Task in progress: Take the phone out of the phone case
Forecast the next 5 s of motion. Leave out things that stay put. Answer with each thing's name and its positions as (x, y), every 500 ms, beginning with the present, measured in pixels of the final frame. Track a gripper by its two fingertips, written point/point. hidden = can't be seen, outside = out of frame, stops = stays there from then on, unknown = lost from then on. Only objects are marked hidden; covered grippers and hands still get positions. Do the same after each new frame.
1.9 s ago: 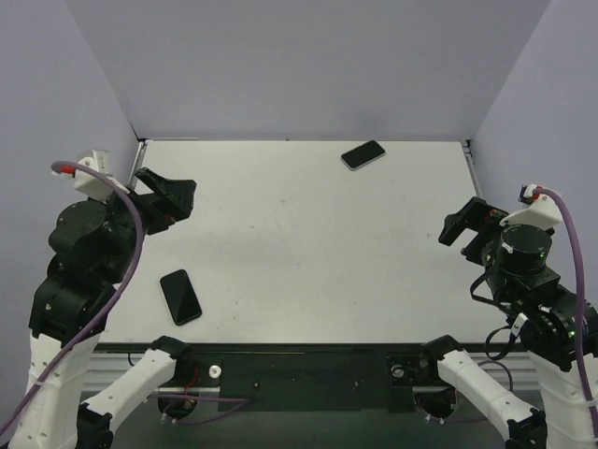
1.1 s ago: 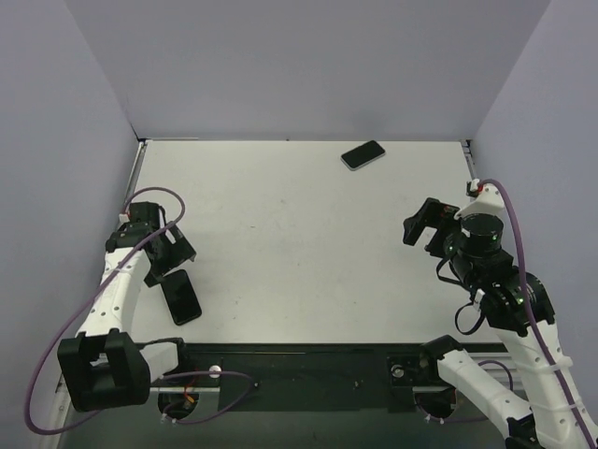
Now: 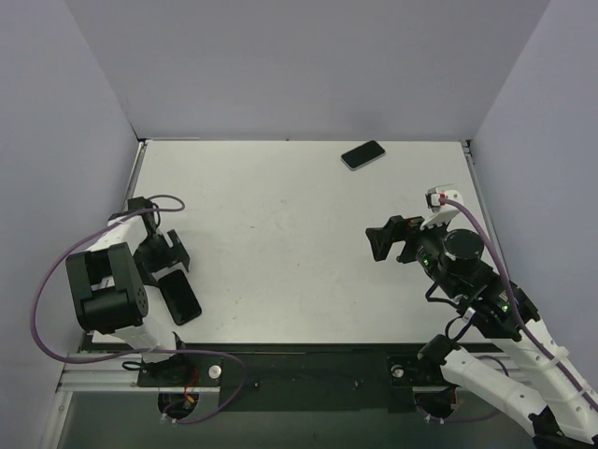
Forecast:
black smartphone: (179, 297) (179, 297) (179, 297) (180, 297) (190, 294) (225, 285) (275, 276) (291, 273) (301, 270) (333, 252) (309, 286)
black phone case: (179, 297) (179, 297) (179, 297) (180, 297) (190, 294) (225, 285) (275, 276) (291, 273) (301, 270) (333, 252) (309, 286)
robot's left gripper: (159, 287)/(187, 271) (155, 292)/(183, 276) (160, 293)/(188, 276) (162, 296)/(189, 279) (165, 294)/(188, 280) (204, 280)/(220, 258) (260, 276)/(271, 253) (275, 274)/(279, 249) (274, 276)/(279, 251) (261, 257)/(278, 251) (293, 267)/(305, 275)
robot's right gripper: (367, 229)/(402, 222) (366, 233)/(401, 225) (366, 232)/(401, 224) (367, 231)/(402, 224) (365, 229)/(401, 223) (341, 246)/(373, 244) (290, 287)/(314, 278) (292, 286)/(299, 284) (307, 281)/(308, 280) (338, 260)/(339, 259) (321, 297)/(322, 297)

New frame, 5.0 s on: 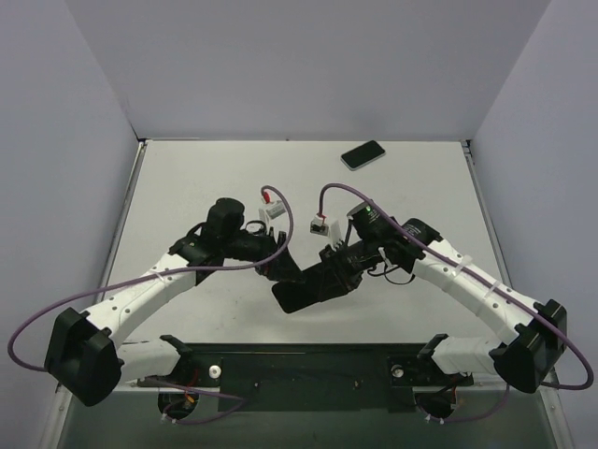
black smartphone: (307, 288) (297, 296) (285, 271) (283, 267) (282, 264) (274, 253) (267, 237) (263, 229) (258, 236) (255, 234) (256, 228)
black phone case: (307, 288) (297, 296) (285, 271) (283, 267) (282, 264) (274, 253) (267, 237) (263, 229) (258, 236) (255, 234) (256, 228)
robot's left gripper: (295, 271)/(306, 278) (309, 291)/(309, 292) (288, 261)/(290, 261) (278, 235)/(278, 234) (280, 235)/(284, 233) (280, 228)/(281, 227) (269, 210)/(269, 207) (268, 203)/(267, 201) (268, 208)/(266, 205) (267, 207)/(265, 204) (268, 201)/(267, 198)
robot's right gripper: (320, 297)/(321, 297) (317, 303)/(318, 302) (289, 278)/(296, 276) (273, 261)/(273, 261) (277, 277)/(277, 277) (280, 267)/(288, 264) (282, 264)/(285, 262) (282, 258)/(282, 258) (273, 273)/(273, 271) (267, 275)/(267, 272) (276, 267)/(279, 262)

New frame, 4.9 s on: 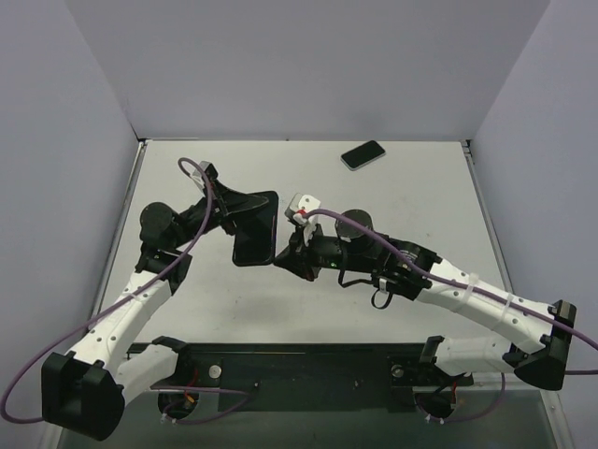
black smartphone: (255, 228) (259, 228) (258, 229) (254, 228) (251, 230) (254, 228) (253, 229) (252, 230) (252, 231) (255, 225) (256, 215)
black phone case: (255, 228) (259, 228) (258, 229) (254, 228) (251, 230) (254, 228) (253, 229) (252, 230) (252, 231) (255, 225) (256, 215)
robot's left gripper: (270, 203)/(268, 200) (268, 202)/(267, 199) (267, 202)/(266, 199) (266, 201)/(264, 198) (268, 204)/(266, 200) (272, 200)/(270, 197) (269, 201)/(267, 198) (267, 202)/(266, 199) (271, 203)/(268, 200) (276, 202)/(274, 198) (264, 184)/(262, 181)
robot's right gripper: (274, 261)/(274, 261) (277, 284)/(285, 272) (275, 267)/(276, 263) (267, 267)/(267, 266) (261, 272)/(261, 269) (264, 265)/(266, 261) (268, 271)/(269, 264) (259, 268)/(259, 266) (257, 273)/(257, 271) (261, 269)/(262, 266) (279, 235)/(282, 233)

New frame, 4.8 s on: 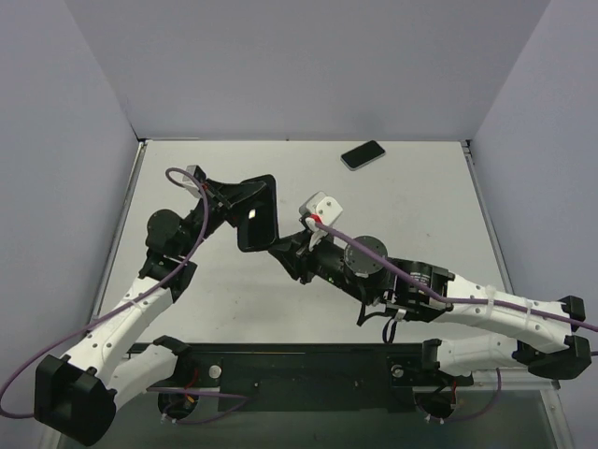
black smartphone: (257, 213) (254, 218) (252, 223) (250, 227) (250, 224) (249, 224) (249, 224) (246, 218) (247, 216) (250, 215) (252, 216)
black phone case: (257, 213) (254, 218) (252, 223) (250, 227) (250, 224) (249, 224) (249, 224) (246, 218) (247, 216) (250, 215) (252, 216)
robot's left gripper: (269, 188)/(266, 185) (260, 195)/(259, 192) (247, 198)/(245, 195) (245, 201)/(242, 198) (246, 196)/(243, 194) (245, 198)/(241, 195) (245, 198)/(242, 196) (240, 192)/(237, 190) (242, 191)/(239, 188) (250, 191)/(247, 188) (246, 178)/(244, 177)
robot's right gripper: (271, 244)/(274, 241) (275, 255)/(288, 246) (253, 274)/(263, 265) (250, 261)/(259, 255) (242, 261)/(249, 256) (243, 261)/(249, 256) (245, 260)/(249, 257) (244, 257)/(245, 257) (247, 253)/(248, 252) (254, 254)/(257, 249) (286, 272)/(299, 262)

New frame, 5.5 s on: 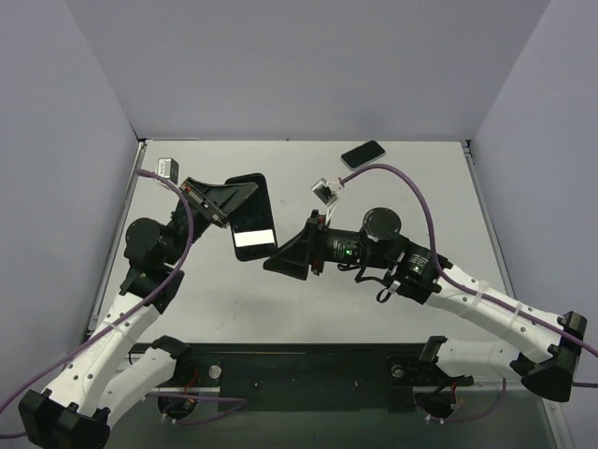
black smartphone: (252, 217) (251, 217) (249, 218) (246, 216) (250, 220) (254, 224) (258, 225) (256, 225) (257, 224) (262, 220) (279, 213)
black phone case: (252, 217) (251, 217) (249, 218) (246, 216) (250, 220) (254, 224) (258, 225) (256, 225) (257, 224) (262, 220) (279, 213)
robot's left gripper: (256, 185)/(255, 183) (256, 186)/(255, 185) (263, 190)/(261, 187) (259, 185)/(256, 182) (255, 169)/(252, 165) (266, 194)/(264, 192) (268, 198)/(267, 196) (263, 196)/(262, 193) (265, 199)/(265, 196) (260, 214)/(261, 208) (244, 225)/(248, 225)
robot's right gripper: (265, 263)/(270, 256) (259, 259)/(262, 255) (259, 264)/(260, 262) (256, 257)/(257, 252) (271, 234)/(273, 233) (305, 261)/(317, 256) (271, 266)/(274, 265) (268, 262)/(270, 262) (260, 251)/(262, 252) (259, 238)/(259, 238) (283, 228)/(283, 228)

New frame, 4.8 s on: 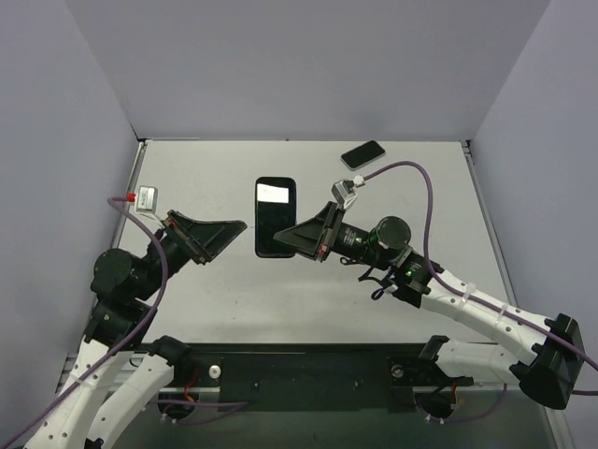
black smartphone: (276, 217) (283, 207) (282, 208) (281, 208) (290, 229) (301, 257) (315, 279) (315, 278) (294, 274) (244, 254) (237, 261)
black phone case: (276, 217) (283, 207) (282, 208) (281, 208) (270, 212) (258, 217) (249, 210) (250, 181) stops
robot's left gripper: (242, 221)/(245, 220) (256, 233)/(260, 229) (253, 235)/(255, 234) (260, 232)/(261, 230) (268, 235)/(270, 233) (259, 233)/(260, 231) (242, 225)/(244, 222) (243, 190)/(245, 188) (215, 200)/(234, 186) (188, 185)/(212, 171) (193, 188)/(217, 175)
robot's right gripper: (275, 236)/(275, 236) (284, 226)/(284, 226) (283, 227)/(283, 227) (280, 228)/(280, 228) (279, 228)/(278, 228) (286, 269)/(286, 269) (314, 298)/(314, 298) (315, 296)/(315, 296) (293, 288)/(293, 288) (239, 270)/(239, 270) (229, 272)/(237, 275)

